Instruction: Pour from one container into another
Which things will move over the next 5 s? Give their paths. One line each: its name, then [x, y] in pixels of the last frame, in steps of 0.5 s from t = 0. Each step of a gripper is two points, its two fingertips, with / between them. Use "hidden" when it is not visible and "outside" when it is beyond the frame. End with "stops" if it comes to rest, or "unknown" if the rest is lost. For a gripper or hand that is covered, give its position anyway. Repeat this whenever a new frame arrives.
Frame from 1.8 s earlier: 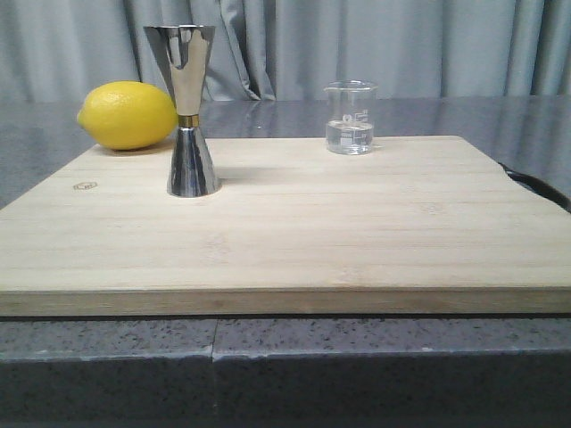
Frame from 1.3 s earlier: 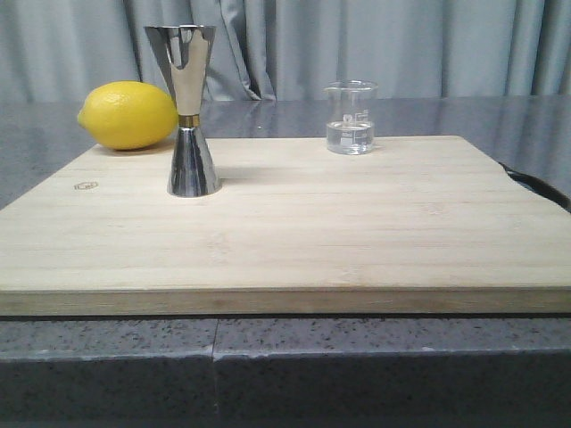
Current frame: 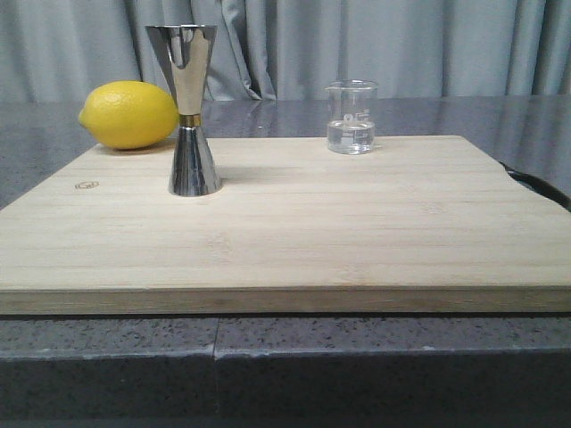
robot's left gripper: outside outside outside outside outside outside [88, 76]/[108, 83] [141, 102]/[146, 113] [152, 128]/[161, 143] [203, 121]/[215, 136] [228, 104]/[235, 113]

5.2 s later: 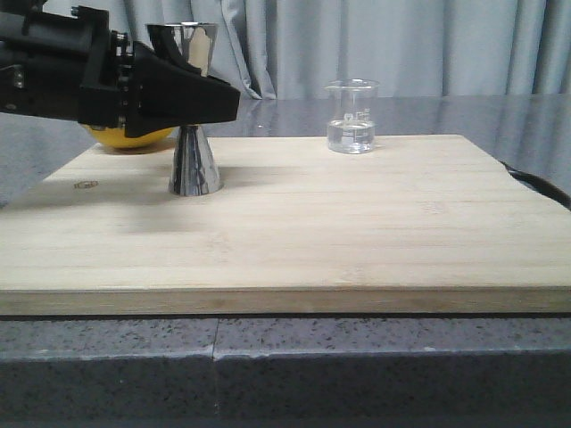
steel double-cone jigger: [188, 109] [227, 85] [265, 61] stops
small clear glass beaker: [351, 117] [351, 117] [351, 117] [351, 117] [351, 117] [351, 117] [351, 117] [351, 117] [349, 117] [349, 117] [369, 65]
robot's left gripper: [230, 99]/[235, 106] [235, 77]/[241, 80] [317, 37]/[325, 40] [321, 40]/[329, 41] stops
robot's right gripper: outside outside outside outside [547, 23]/outside [414, 67]/[485, 61] [353, 109]/[411, 99] [324, 121]/[376, 110] [324, 132]/[359, 124] [326, 131]/[356, 124] [355, 82]/[386, 71]

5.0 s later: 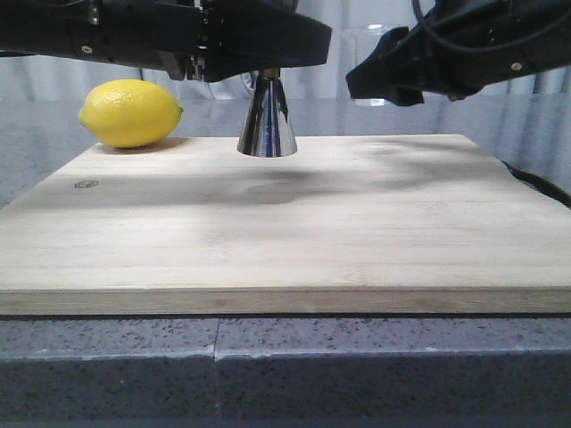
small clear glass beaker: [369, 65] [430, 0] hidden hidden hidden hidden hidden hidden hidden hidden hidden
robot's right gripper: [355, 82]/[386, 71] outside outside outside outside outside outside outside outside outside outside

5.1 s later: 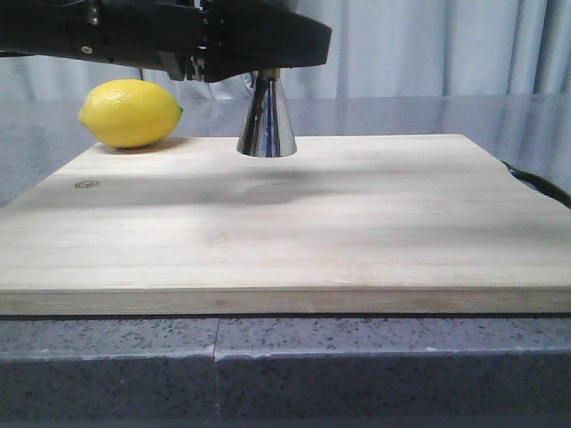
small clear glass beaker: hidden hidden hidden hidden hidden [473, 0] [459, 30] [436, 81] [420, 116] [424, 119] [424, 119]
robot's right gripper: outside outside outside outside outside outside [420, 68]/[448, 65] [406, 134]/[430, 125] [401, 132]/[425, 124] [406, 140]/[430, 130] [400, 149]/[436, 139]

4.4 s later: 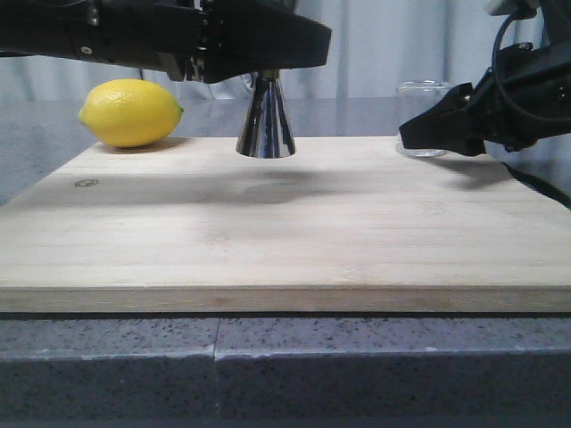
steel double-cone jigger: [267, 64] [267, 64] [267, 64] [267, 64] [267, 64] [267, 62] [259, 74] [258, 91] [258, 96] [258, 102] [257, 102]
robot's left gripper: [321, 41]/[329, 42] [321, 41]/[329, 42] [321, 41]/[329, 42] [321, 41]/[329, 42] [321, 41]/[329, 42] [321, 41]/[329, 42] [298, 49]/[305, 50] [301, 78]/[309, 80] [302, 84]/[308, 87] [301, 99]/[308, 102] [294, 99]/[306, 105]
robot's right gripper: [405, 139]/[429, 130] [400, 143]/[436, 133] [438, 135]/[482, 125] [524, 59]/outside [562, 14]/outside [566, 17]/outside [568, 18]/outside outside stops

